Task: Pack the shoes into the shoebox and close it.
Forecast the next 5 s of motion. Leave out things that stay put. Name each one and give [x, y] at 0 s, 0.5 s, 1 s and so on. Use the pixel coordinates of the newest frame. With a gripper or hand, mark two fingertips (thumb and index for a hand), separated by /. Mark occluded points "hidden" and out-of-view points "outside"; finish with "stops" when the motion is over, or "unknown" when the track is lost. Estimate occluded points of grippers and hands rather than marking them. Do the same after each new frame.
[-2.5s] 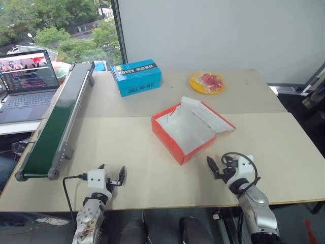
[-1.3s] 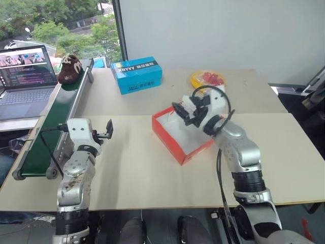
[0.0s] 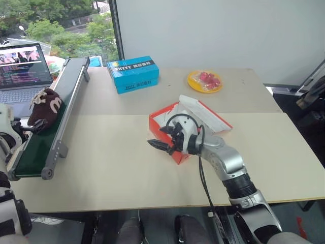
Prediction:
brown shoe with white laces: [46, 108] [39, 126] [60, 115] [128, 74] [163, 79] [171, 90] [179, 88] [184, 87] [184, 115] [193, 127] [194, 128]
brown shoe with white laces: hidden hidden hidden hidden hidden hidden hidden hidden hidden [37, 52] [78, 59]
red shoebox with hinged lid: [186, 129] [187, 129] [190, 130] [191, 130] [188, 129] [188, 129] [188, 129] [189, 129] [190, 129] stops
left gripper: [24, 117]/[47, 121] [31, 121]/[48, 127] [55, 114]/[63, 118] [123, 75]/[130, 78] [158, 81]/[164, 83] [168, 91]/[174, 94] [169, 92]/[176, 95] [147, 97]/[163, 101] [142, 111]/[157, 115] [137, 116]/[153, 119] [132, 121]/[147, 125]
right gripper: [147, 141]/[159, 129] [152, 143]/[164, 132] [150, 134]/[161, 124] [156, 93]/[159, 93] [175, 86]/[177, 85] [178, 85]/[181, 83] [182, 87]/[184, 83] [186, 84]/[191, 81] [183, 110]/[189, 105] [190, 122]/[196, 116] [180, 126]/[186, 117]
human hand: outside outside outside outside outside outside outside outside outside [35, 58]/[36, 45] [66, 62]/[75, 53]

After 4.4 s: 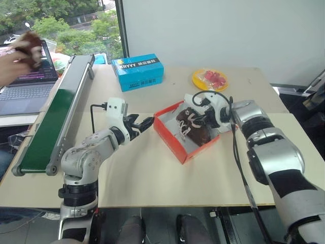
brown shoe with white laces: [29, 50] [70, 58] [71, 70] [64, 84] [57, 98] [74, 100] [109, 91] [143, 82] [166, 90] [163, 82] [192, 101]
left gripper: [139, 115]/[154, 118] [133, 120]/[148, 123] [109, 123]/[127, 126] [73, 127]/[93, 128] [37, 130]/[59, 130] [55, 121]/[76, 121] [94, 107]/[112, 108] [134, 93]/[149, 96] [155, 103]/[170, 107] [147, 95]/[166, 105] [114, 114]/[133, 120]
right gripper: [192, 121]/[198, 116] [182, 125]/[188, 117] [170, 131]/[178, 120] [155, 137]/[164, 125] [140, 144]/[151, 130] [140, 134]/[151, 123] [146, 115]/[153, 109] [151, 96]/[156, 95] [171, 78]/[175, 79] [170, 67]/[174, 68] [191, 86]/[195, 81]
human hand: [29, 57]/[28, 44] [59, 61]/[67, 51] outside outside outside outside outside outside outside outside outside

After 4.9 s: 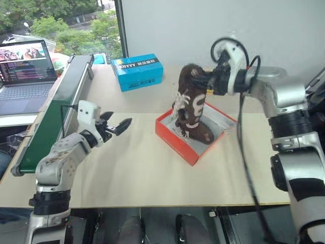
brown shoe with white laces: [194, 128] [193, 128] [190, 129] [187, 130] [187, 131] [187, 130] [186, 130] [187, 130] [183, 129] [179, 128] [182, 127]
brown shoe with white laces: [191, 96] [195, 124] [185, 138] [180, 140] [178, 142] [178, 141] [178, 141] [179, 140] [175, 139] [170, 138] [173, 137]
red shoebox with hinged lid: [193, 130] [192, 130] [189, 132] [185, 133] [184, 135] [184, 134] [184, 134] [185, 134] [181, 132] [181, 127] [186, 119]
left gripper: [113, 112]/[132, 118] [119, 121]/[137, 127] [116, 124]/[136, 129] [120, 124]/[139, 130] [126, 124]/[144, 132] [142, 124]/[155, 139] [146, 125]/[158, 142] [141, 123]/[151, 141] [138, 120]/[150, 138] [140, 119]/[153, 136] [142, 119]/[155, 136]
right gripper: [191, 80]/[196, 75] [189, 110]/[194, 105] [173, 130]/[178, 122] [156, 120]/[164, 110] [148, 104]/[159, 94] [203, 124]/[216, 118] [224, 143]/[230, 147] [208, 147]/[211, 143] [203, 142]/[206, 138] [201, 141]/[204, 136] [207, 134]/[210, 130]

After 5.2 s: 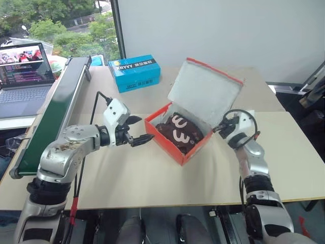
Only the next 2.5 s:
red shoebox with hinged lid: [190, 114] [181, 122] [178, 133] stops
left gripper: [142, 119]/[155, 136] [140, 118]/[153, 134] [138, 117]/[151, 133] [134, 121]/[149, 135] [128, 126]/[145, 137] [114, 137]/[133, 143]
right gripper: [212, 131]/[215, 127] [211, 120]/[213, 116] [187, 112]/[192, 110] [195, 117]/[203, 114] [214, 125]/[228, 121] [235, 134]/[253, 134]

